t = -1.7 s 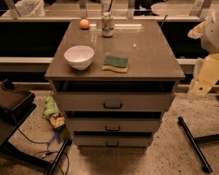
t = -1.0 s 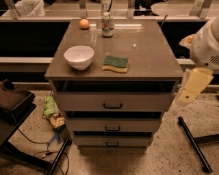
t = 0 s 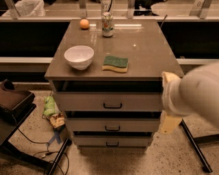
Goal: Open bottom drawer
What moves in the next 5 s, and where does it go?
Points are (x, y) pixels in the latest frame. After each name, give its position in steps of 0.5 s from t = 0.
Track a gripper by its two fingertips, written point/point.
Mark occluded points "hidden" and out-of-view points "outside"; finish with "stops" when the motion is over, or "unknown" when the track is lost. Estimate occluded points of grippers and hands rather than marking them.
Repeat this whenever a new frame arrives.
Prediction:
robot gripper with yellow fingers: (163, 73)/(162, 132) (164, 87)/(163, 142) (165, 100)/(164, 152) (165, 113)/(165, 160) (161, 117)/(164, 160) (155, 119)/(162, 159) (153, 122)/(159, 163) (152, 126)/(156, 167) (147, 131)/(151, 168) (138, 137)/(142, 170) (132, 139)/(137, 173)

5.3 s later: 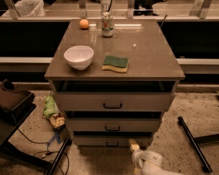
grey drawer with black handle: (113, 139) (113, 139) (113, 139) (113, 139) (113, 139) (113, 139) (113, 139) (113, 142) (113, 145) stops
robot gripper with yellow fingers: (130, 140)/(135, 174) (123, 141)/(126, 173) (116, 142)/(120, 172) (114, 141)/(118, 171) (114, 141)/(118, 170) (112, 143)/(116, 167) (109, 144)/(113, 164) (111, 147)/(113, 162) (111, 152)/(114, 164) (112, 154)/(115, 165) (112, 156)/(115, 167)

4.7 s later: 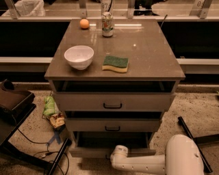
grey drawer with black handle: (113, 145) (113, 146) (113, 148) (113, 149) stops
robot gripper with yellow fingers: (112, 154)/(115, 165) (112, 157)/(115, 168) (113, 160)/(116, 172) (113, 162)/(116, 174) (113, 163)/(117, 174) (114, 163)/(117, 174) (114, 164)/(117, 174) stops

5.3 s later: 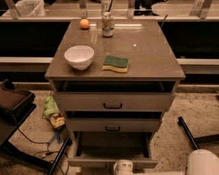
grey drawer with black handle: (113, 150) (113, 150) (113, 150) (113, 149) (113, 149) (113, 149) (113, 149) (113, 149) (113, 151) (113, 156) (113, 159)
robot gripper with yellow fingers: (114, 165)/(117, 174) (114, 165)/(117, 174) (116, 163)/(118, 174) (117, 160)/(119, 171) (121, 155)/(122, 167) (126, 149)/(127, 161) (129, 143)/(131, 156) (129, 145)/(131, 157) (130, 148)/(132, 161) (130, 152)/(132, 168) (131, 158)/(133, 172)

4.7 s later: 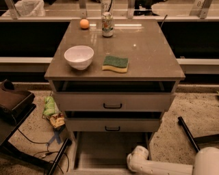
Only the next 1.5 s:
robot gripper with yellow fingers: (130, 154)/(132, 169) (132, 160)/(133, 173) (132, 163)/(134, 174) (132, 163)/(133, 174)

